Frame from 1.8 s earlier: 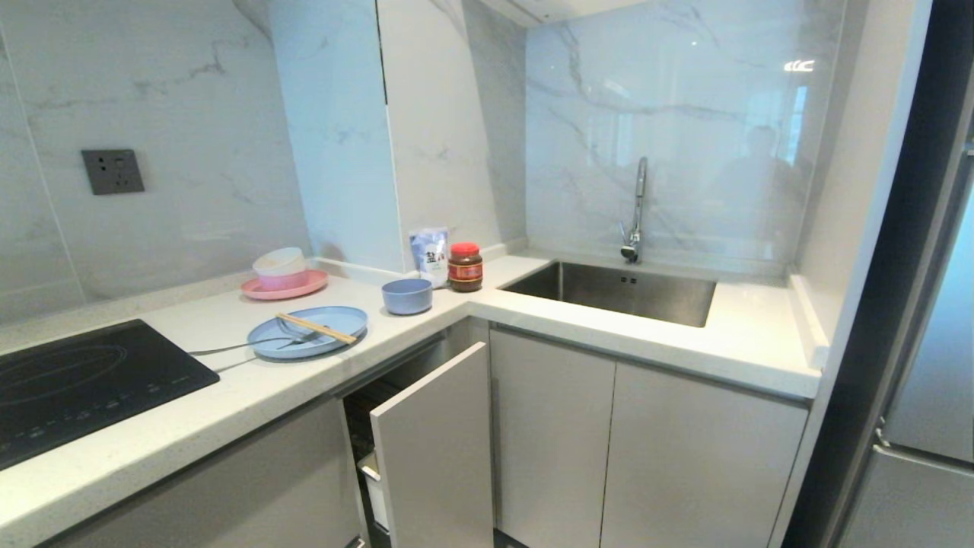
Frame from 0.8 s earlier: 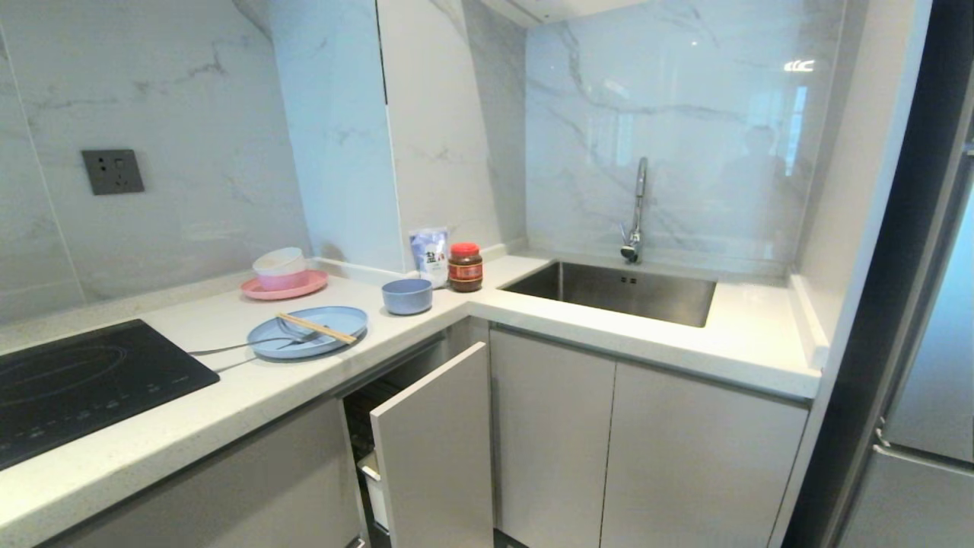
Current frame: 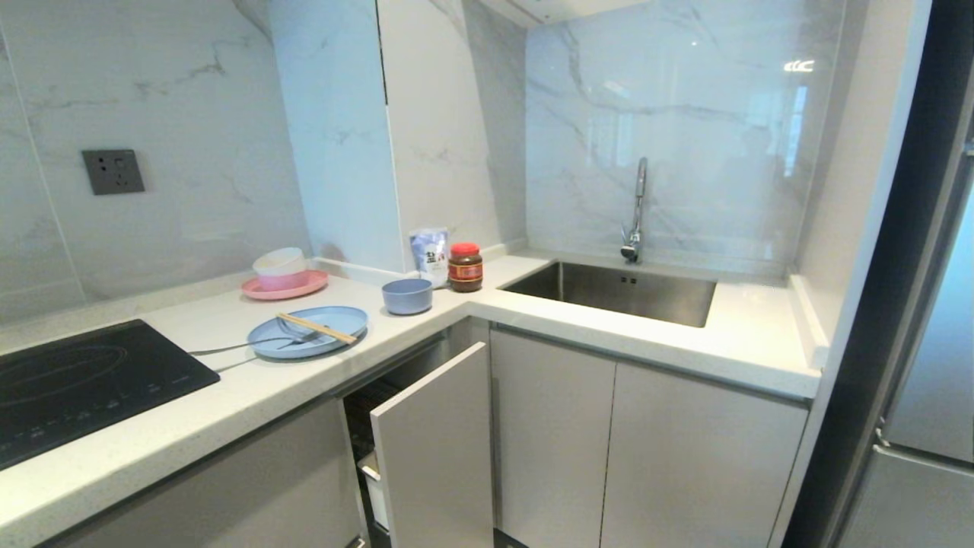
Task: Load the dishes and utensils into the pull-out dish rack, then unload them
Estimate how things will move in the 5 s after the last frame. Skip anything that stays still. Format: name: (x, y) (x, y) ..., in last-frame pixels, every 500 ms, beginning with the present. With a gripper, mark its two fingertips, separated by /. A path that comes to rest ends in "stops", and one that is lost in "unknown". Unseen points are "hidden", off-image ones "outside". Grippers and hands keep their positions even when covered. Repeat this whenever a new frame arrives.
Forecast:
robot's left gripper: outside outside (149, 108)/(151, 108) (317, 226)/(319, 226) (368, 305)/(369, 306) (389, 345)/(390, 345) (401, 362)/(402, 362) (405, 367)/(406, 367) (412, 372)/(413, 372) (417, 377)/(418, 377) (430, 383)/(431, 384)

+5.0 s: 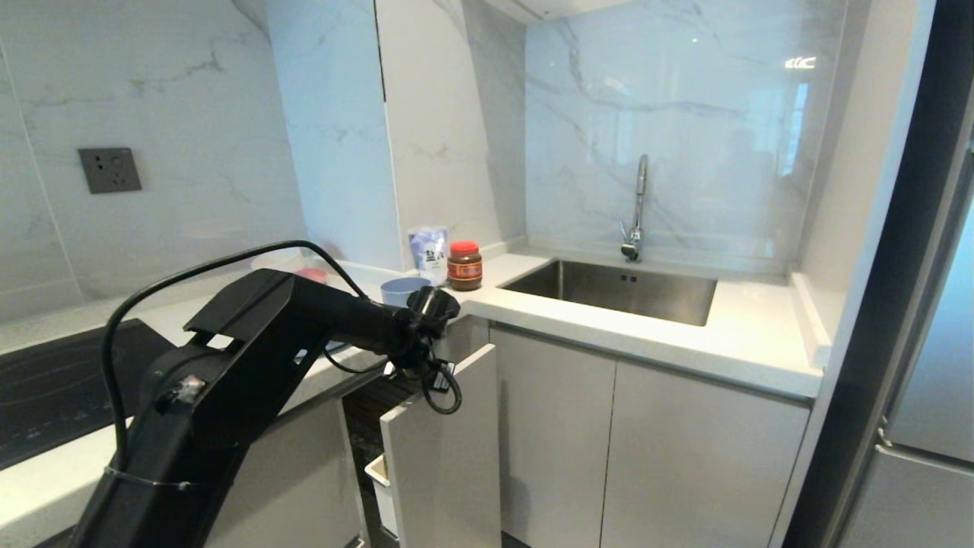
pull-out dish rack drawer: (422, 448) (437, 453) (454, 460) (469, 466) (483, 471) (489, 474) stops
robot's left gripper: (430, 383)/(431, 384) (448, 395)/(449, 395) (475, 408)/(476, 408) (495, 422)/(495, 422) (517, 439)/(518, 439) (527, 445)/(528, 446) (523, 438)/(524, 438) (508, 398)/(509, 398) (466, 304)/(467, 304) (297, 187)/(298, 187) outside

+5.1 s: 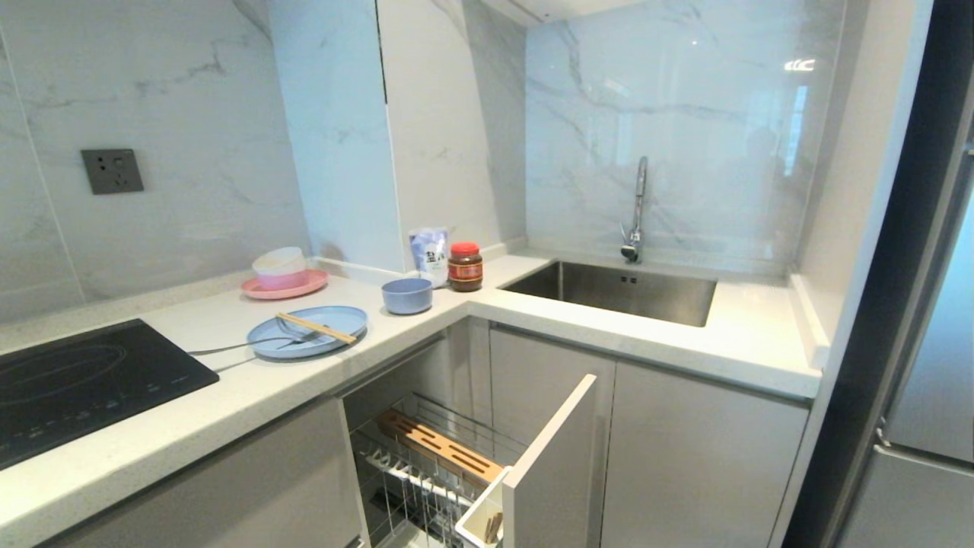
pull-out dish rack drawer: (490, 475) (490, 475) (490, 475) (490, 475) (490, 475) (490, 474) (486, 464) (481, 451) (479, 440) (475, 427) (470, 416)
blue bowl: (406, 295) (406, 295) (406, 295) (406, 295) (406, 295) (406, 294) (398, 272) (386, 248) (371, 222) (350, 192) (323, 159)

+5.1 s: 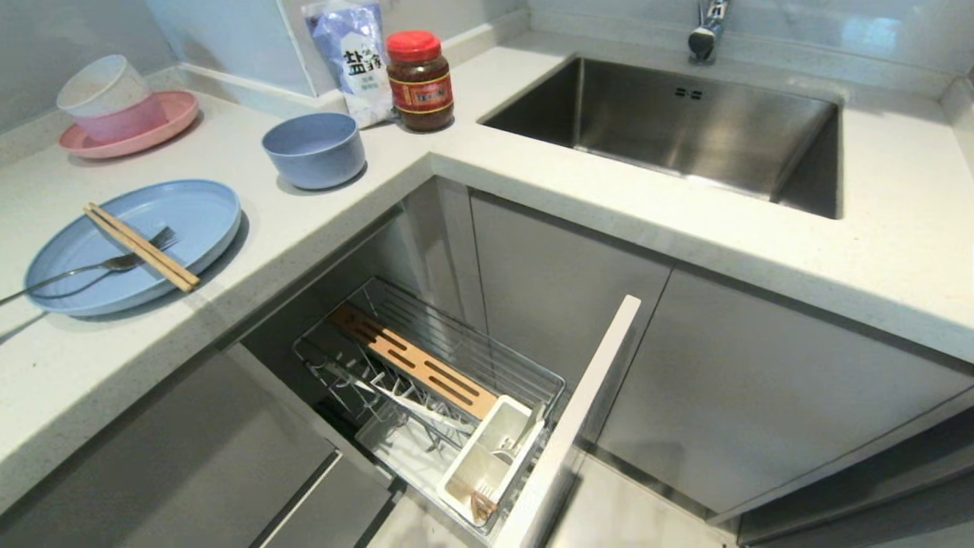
robot's left gripper: outside outside outside outside outside (236, 62)/(238, 62) (295, 114)/(305, 113) (280, 118)/(339, 112) (304, 132)/(376, 125) (318, 144)/(393, 138) (339, 147)/(378, 143)

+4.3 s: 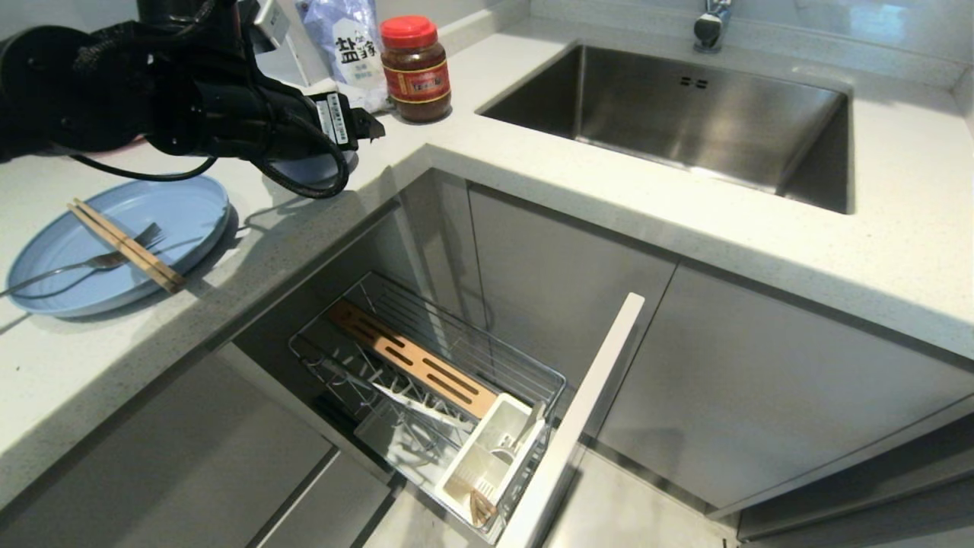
blue bowl: (307, 143) (302, 147) (297, 151) (294, 146) (306, 105) (324, 76) (414, 204) (405, 269) (461, 290) (493, 307) (491, 317)
robot's left gripper: (315, 140)/(390, 134) (332, 147)/(384, 143) (356, 142)/(359, 141) (348, 138)/(351, 137) (295, 41)/(298, 39) outside (459, 197)/(461, 198) (452, 250)/(454, 250) (501, 257)/(502, 255) (514, 263)/(516, 261) (511, 292)/(512, 291)

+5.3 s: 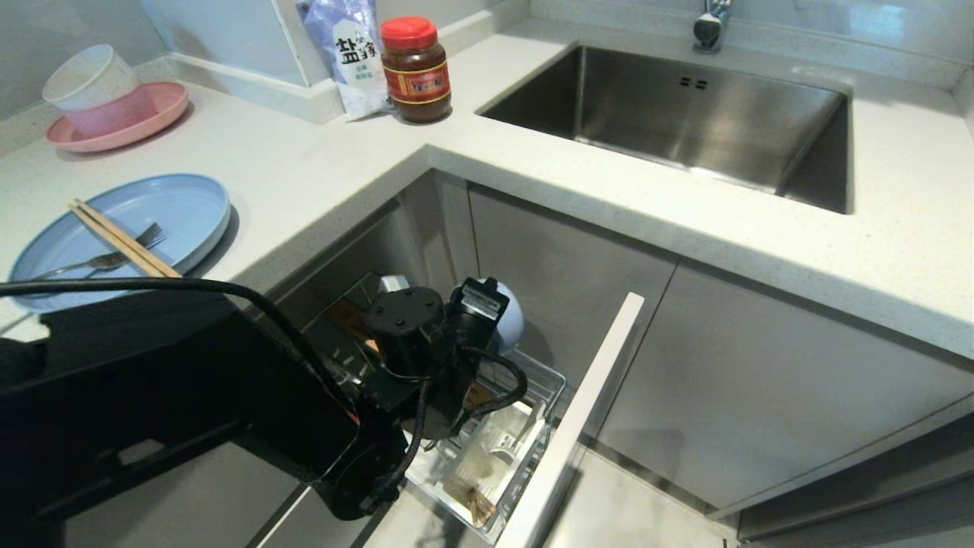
blue bowl: (485, 320) (485, 328) (485, 337) (486, 344) (487, 349) stops
robot's left gripper: (497, 284)/(498, 283) (492, 297)/(492, 295) (497, 307)/(498, 306) (500, 316)/(501, 315) (502, 324)/(503, 323) (498, 334)/(509, 317) (489, 339)/(517, 307) (473, 348)/(519, 311) (488, 307)/(501, 298) (482, 224)/(483, 223) (333, 50)/(335, 49)

